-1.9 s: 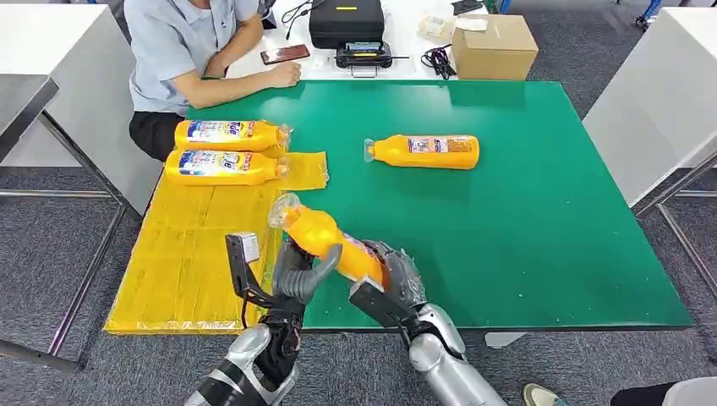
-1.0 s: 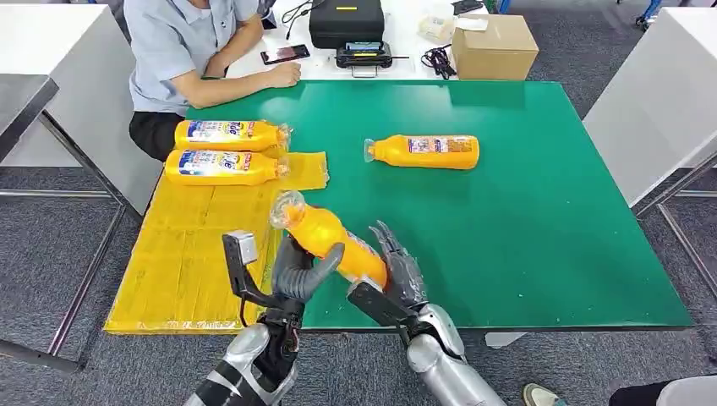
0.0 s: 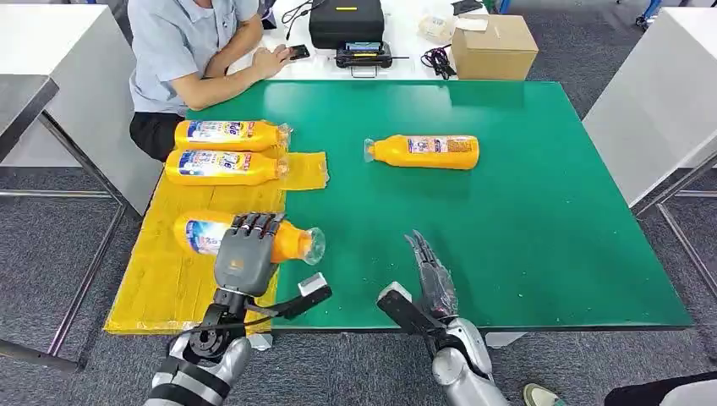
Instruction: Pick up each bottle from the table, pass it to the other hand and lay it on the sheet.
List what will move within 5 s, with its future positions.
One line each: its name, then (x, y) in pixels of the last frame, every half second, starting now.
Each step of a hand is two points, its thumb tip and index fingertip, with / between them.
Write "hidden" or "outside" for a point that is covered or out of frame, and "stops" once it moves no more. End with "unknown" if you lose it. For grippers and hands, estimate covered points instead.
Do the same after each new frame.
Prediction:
orange detergent bottle: (245, 238) (238, 240) (245, 233) (254, 226) (257, 223) (261, 232) (265, 240) (270, 243) (268, 244) (268, 244) (262, 241)
orange detergent bottle: (425, 151) (425, 151) (425, 151) (424, 153) (423, 155) (424, 153) (424, 152) (425, 151) (425, 151) (435, 225) (447, 266)
left robot hand: (273, 253)/(281, 216) (270, 253)/(278, 221) (273, 249)/(280, 220) (276, 245)/(283, 216) (278, 242)/(285, 213) (284, 248)/(291, 217) (290, 253)/(298, 221) (291, 255)/(301, 221) (304, 285)/(318, 223) (328, 310)/(306, 233) (327, 304)/(290, 225)
right robot hand: (390, 294)/(406, 236) (389, 292)/(405, 234) (387, 289)/(402, 232) (387, 286)/(402, 230) (389, 284)/(403, 229) (393, 288)/(409, 232) (397, 293)/(415, 236) (402, 296)/(421, 239) (399, 297)/(429, 237) (449, 303)/(485, 248) (481, 310)/(501, 251)
human hand (seated person's own right) on the left: (264, 48)/(285, 46) (293, 44)/(308, 47) (346, 94)/(359, 102) (373, 133)/(385, 142) (371, 141)/(383, 149) (348, 111)/(359, 117) (326, 80)/(336, 85) (314, 62)/(323, 67) (369, 142)/(375, 155) (372, 207)/(376, 222) (361, 225)/(357, 249)
human hand (bystander) on the right: outside (706, 251)/(696, 280) (685, 255)/(678, 285) outside outside outside outside outside outside outside outside

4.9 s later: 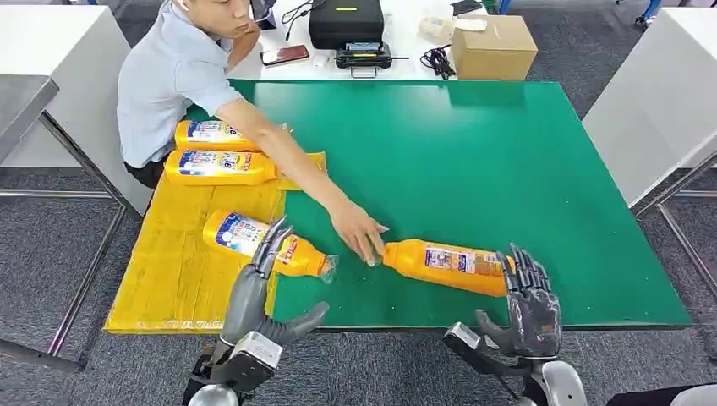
orange detergent bottle: (268, 244) (239, 225) (234, 203) (233, 195) stops
orange detergent bottle: (447, 266) (446, 266) (441, 257) (435, 255) (431, 254) (430, 250) (418, 246) (393, 228) (368, 227) (344, 242) (331, 247)
left robot hand: (326, 305)/(291, 227) (330, 299)/(283, 216) (341, 299)/(298, 214) (350, 298)/(310, 213) (356, 298)/(319, 213) (358, 298)/(321, 213) (356, 292)/(313, 210) (350, 293)/(314, 232) (356, 294)/(324, 235) (354, 283)/(313, 236) (347, 270)/(302, 235)
right robot hand: (478, 312)/(500, 253) (491, 303)/(507, 243) (476, 288)/(491, 230) (460, 281)/(469, 227) (448, 279)/(454, 229) (444, 276)/(451, 232) (435, 272)/(440, 231) (410, 267)/(418, 217) (391, 269)/(399, 216) (372, 280)/(374, 227) (361, 283)/(360, 230)
human hand (seated person's own right) on the left: (388, 229)/(383, 255) (253, 210)/(254, 229) (252, 92)/(260, 101) (270, 51)/(280, 58) (286, 49)/(296, 55) (286, 49)/(298, 55) (286, 50)/(297, 57) (275, 45)/(294, 51) (279, 46)/(297, 52) (285, 49)/(299, 56) (287, 50)/(299, 57)

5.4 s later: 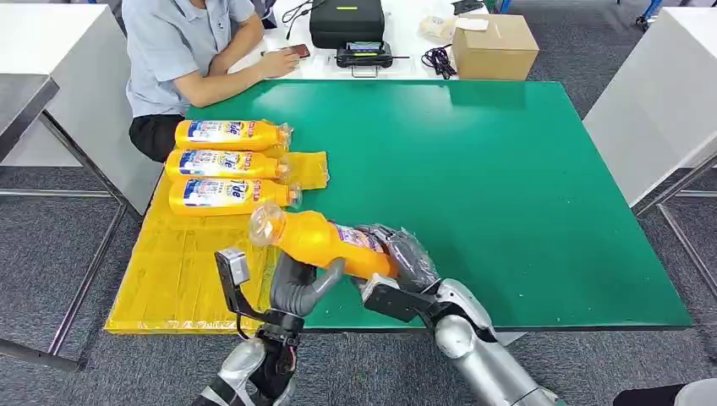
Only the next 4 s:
orange detergent bottle: (326, 243) (300, 232) (294, 247) (250, 238) stops
left robot hand: (341, 260)/(296, 232) (324, 252)/(276, 210) (300, 294)/(290, 205) (267, 258)/(270, 214) (270, 255)/(275, 217) (273, 252)/(280, 219) (279, 252)/(287, 222) (294, 270)/(304, 227) (310, 287)/(320, 231)
right robot hand: (357, 280)/(355, 227) (366, 294)/(373, 222) (383, 299)/(389, 237) (390, 297)/(398, 239) (391, 301)/(400, 240) (391, 304)/(403, 242) (393, 308)/(406, 244) (396, 310)/(412, 246) (399, 312)/(419, 248)

